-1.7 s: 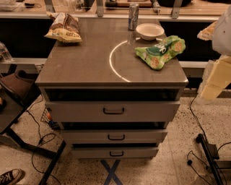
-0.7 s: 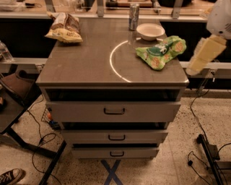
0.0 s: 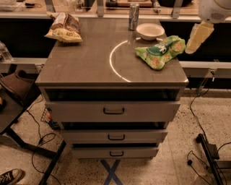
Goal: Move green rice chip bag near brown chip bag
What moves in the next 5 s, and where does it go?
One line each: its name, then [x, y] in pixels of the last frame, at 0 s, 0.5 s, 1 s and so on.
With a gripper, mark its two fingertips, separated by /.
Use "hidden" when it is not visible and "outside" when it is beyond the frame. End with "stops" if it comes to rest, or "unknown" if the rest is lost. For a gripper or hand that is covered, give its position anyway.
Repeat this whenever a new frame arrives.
robot gripper with yellow fingers: [200, 4]/[188, 52] [194, 4]/[188, 53] [189, 4]/[188, 53] [183, 6]/[187, 55] [177, 12]/[187, 58] [171, 18]/[187, 61] [165, 23]/[184, 63] [160, 27]/[182, 65] [155, 29]/[180, 64] [150, 31]/[178, 64] [149, 36]/[174, 62]

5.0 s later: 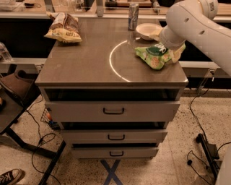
green rice chip bag: [161, 52] [160, 51] [159, 51] [159, 50] [160, 49] [165, 41] [162, 34] [154, 28] [147, 25] [138, 26] [124, 30]
robot gripper with yellow fingers: [149, 36]/[174, 62] [153, 42]/[168, 58] [155, 44]/[165, 56] [156, 45]/[164, 55] [156, 43]/[164, 54] [163, 33]/[169, 43] [161, 25]/[168, 35] [154, 19]/[161, 29] [147, 15]/[154, 26] [138, 16]/[145, 26] [124, 21]/[131, 31]

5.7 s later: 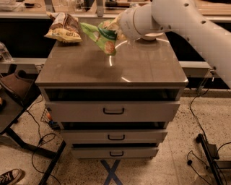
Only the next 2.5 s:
green rice chip bag: [105, 35] [93, 40] [81, 44] [73, 49] [75, 52] [77, 56]
robot gripper with yellow fingers: [106, 27]/[112, 37] [94, 32]/[101, 41] [83, 37]/[89, 46] [75, 40]/[82, 50] [72, 38]/[84, 53] [69, 36]/[86, 56]

